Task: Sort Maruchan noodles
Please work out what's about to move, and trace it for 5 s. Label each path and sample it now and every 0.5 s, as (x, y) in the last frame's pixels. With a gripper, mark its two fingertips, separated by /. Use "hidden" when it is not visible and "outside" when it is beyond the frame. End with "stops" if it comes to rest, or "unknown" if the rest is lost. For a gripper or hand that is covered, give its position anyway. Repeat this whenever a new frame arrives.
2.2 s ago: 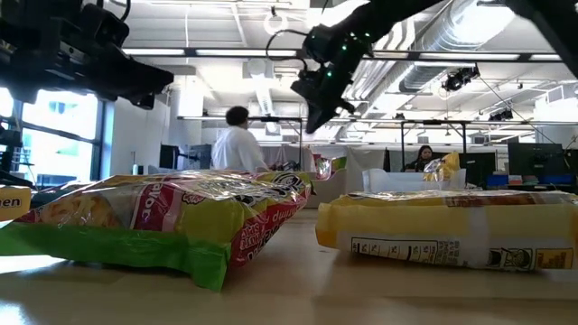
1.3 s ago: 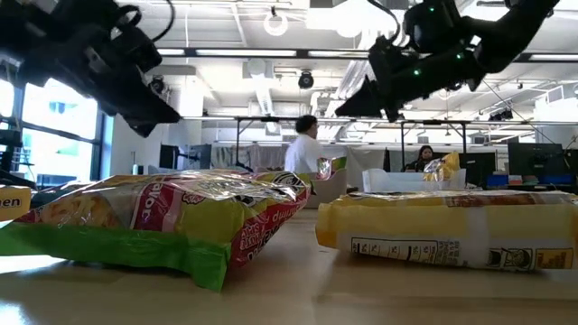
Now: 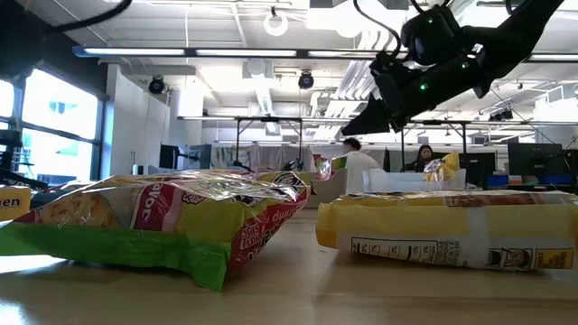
green-edged lime chili shrimp ramen packet: (155, 223) (155, 223) (155, 223) (155, 223) (155, 223) (155, 223) (155, 223) (155, 223) (155, 223) (164, 222) (171, 222)
blue-edged Maruchan ramen packet: hidden hidden hidden hidden hidden hidden hidden hidden (63, 123) (185, 133) (245, 144)
robot's left gripper: outside outside outside outside outside outside outside outside (127, 87)/(127, 87) (209, 74)/(209, 74) (247, 104)/(247, 104)
robot's right gripper: (342, 133)/(342, 133) (338, 143)/(338, 143) (338, 143)/(338, 143) (339, 144)/(339, 144) (338, 143)/(338, 143) (338, 143)/(338, 143) (338, 143)/(338, 143) (338, 144)/(338, 144) (337, 142)/(337, 142) (325, 107)/(324, 113) (298, 89)/(300, 111)

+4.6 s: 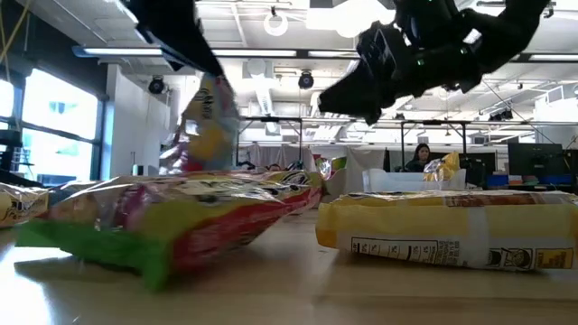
blue-edged Maruchan ramen packet: (201, 134) (256, 146) (265, 147) (272, 141) (269, 136) (257, 135) (243, 140) (231, 144) (223, 146) (218, 150) (215, 152)
robot's left gripper: (222, 73)/(222, 73) (251, 104)/(251, 104) (256, 102)/(256, 102) (262, 97)/(262, 97) (267, 88)/(267, 88) (267, 90)/(267, 90) (253, 87)/(257, 79) (216, 103)/(228, 85) (194, 117)/(215, 98) (188, 131)/(213, 113) (191, 136)/(216, 119)
robot's right gripper: (320, 98)/(319, 107) (289, 91)/(293, 113) (312, 138)/(315, 149) (309, 141)/(313, 154) (279, 160)/(290, 164) (278, 146)/(282, 148) (265, 125)/(265, 125) (247, 111)/(247, 111) (231, 126)/(231, 126) (227, 119)/(227, 119) (225, 118)/(225, 118)

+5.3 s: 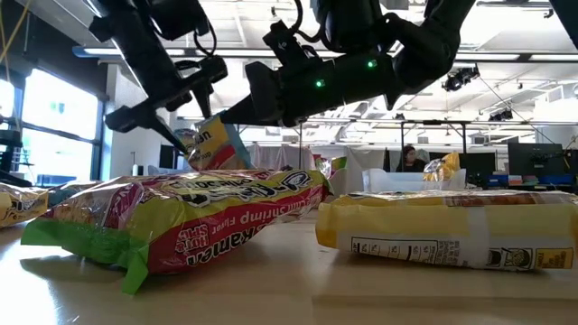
blue-edged ramen packet with silvery back: (90, 198) (90, 198) (90, 198) (90, 198) (90, 198) (92, 198) (95, 198) hidden (183, 152) (175, 116) (190, 145)
robot's left gripper: (188, 152)/(215, 137) (195, 151)/(216, 138) (198, 126)/(199, 126) (151, 127)/(155, 124) (92, 151)/(103, 144) (94, 194)/(116, 183) (128, 209)/(147, 191) (148, 194)/(155, 183) (192, 124)/(192, 124) (186, 93)/(186, 93) (196, 122)/(196, 122)
robot's right gripper: (224, 118)/(224, 118) (224, 118)/(224, 118) (219, 110)/(225, 111) (223, 121)/(232, 122) (226, 134)/(234, 136) (225, 134)/(232, 136) (225, 133)/(232, 135) (223, 131)/(231, 133) (223, 131)/(231, 133) (220, 126)/(228, 130) (220, 126)/(227, 129)

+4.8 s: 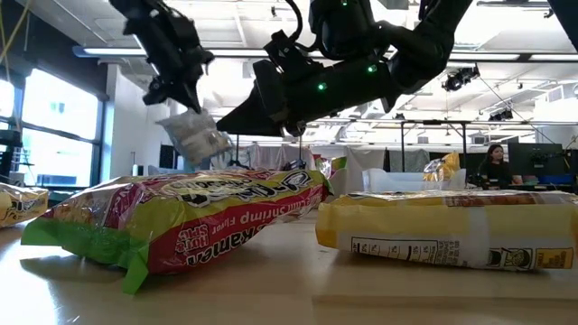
blue-edged ramen packet with silvery back: (196, 137) (182, 157) (167, 154) (169, 156) (173, 164) (174, 162) (168, 159) (167, 167) (171, 172) stops
robot's left gripper: (198, 113)/(198, 113) (180, 132)/(180, 132) (170, 137)/(170, 137) (182, 136)/(182, 136) (187, 144)/(187, 144) (182, 140)/(182, 140) (172, 134)/(172, 134) (171, 142)/(171, 142) (181, 151)/(181, 151) (177, 150)/(183, 152) (180, 153)/(190, 153)

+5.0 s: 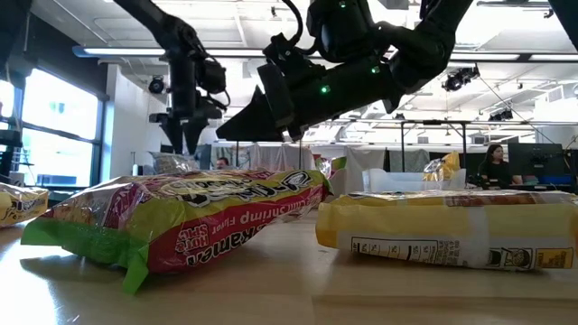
blue-edged ramen packet with silvery back: (173, 175) (174, 175) (178, 173) (179, 173) (176, 168) (172, 162) (158, 171) (159, 172) (159, 172) (161, 173) (167, 174)
robot's left gripper: (180, 153)/(190, 153) (173, 160)/(184, 160) (180, 160)/(181, 160) (179, 159)/(179, 159) (178, 150)/(178, 150) (172, 146)/(172, 146) (159, 156)/(159, 156) (162, 153)/(166, 154) (180, 125)/(182, 125) (171, 177)/(171, 177) (169, 188)/(169, 188)
robot's right gripper: (221, 133)/(227, 137) (221, 133)/(227, 137) (221, 133)/(227, 136) (222, 137)/(228, 139) (223, 140)/(229, 142) (223, 141)/(230, 144) (223, 141)/(229, 143) (223, 141)/(229, 143) (232, 155)/(237, 153) (248, 173)/(248, 172) (253, 175)/(253, 175)

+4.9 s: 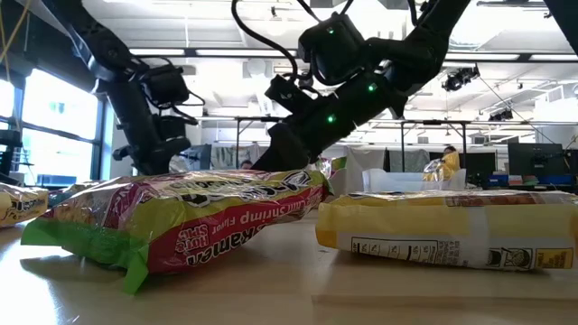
green-edged lime chili shrimp ramen packet: (172, 222) (172, 222) (172, 222) (172, 222) (172, 222) (172, 222) (172, 222) (172, 215) (174, 195) (207, 200) (230, 202)
robot's left gripper: (168, 188)/(168, 188) (171, 183)/(171, 183) (193, 142)/(193, 142) (209, 123)/(209, 123) (226, 95)/(226, 95) (233, 101)/(232, 100) (253, 147)/(237, 133) (282, 196)/(261, 175) (265, 220)/(247, 207) (260, 168)/(259, 168) (280, 126)/(280, 126)
robot's right gripper: (251, 174)/(252, 174) (255, 179)/(255, 178) (261, 163)/(261, 163) (291, 147)/(291, 147) (343, 132)/(343, 132) (336, 129)/(337, 142) (356, 160)/(355, 162) (361, 167)/(361, 167) (360, 164)/(360, 165) (355, 166)/(354, 166) (344, 137)/(344, 156)

